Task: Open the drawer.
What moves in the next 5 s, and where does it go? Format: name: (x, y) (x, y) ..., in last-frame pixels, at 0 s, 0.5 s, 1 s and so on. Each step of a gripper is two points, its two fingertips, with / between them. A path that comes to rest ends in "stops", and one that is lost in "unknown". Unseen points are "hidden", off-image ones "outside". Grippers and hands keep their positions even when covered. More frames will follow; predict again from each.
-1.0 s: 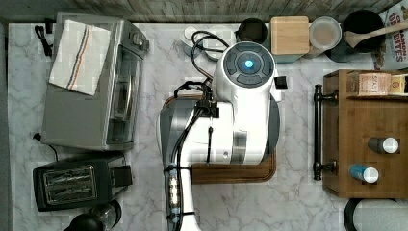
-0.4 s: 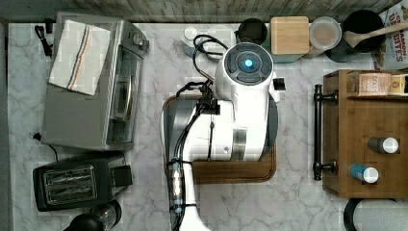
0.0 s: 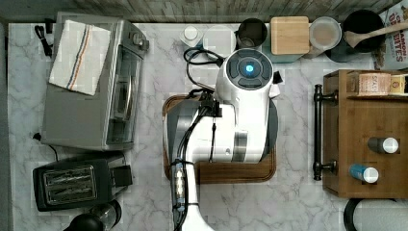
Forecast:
gripper: (243, 117)/(213, 104) (257, 108)/(227, 105) (295, 112)/(264, 109) (334, 116)/(303, 110) (340, 121)/(309, 119) (333, 125)/(304, 125) (332, 120)/(303, 119) (331, 117)/(302, 116) (326, 118)/(299, 117) (323, 123)/(296, 120) (324, 124)/(297, 119)

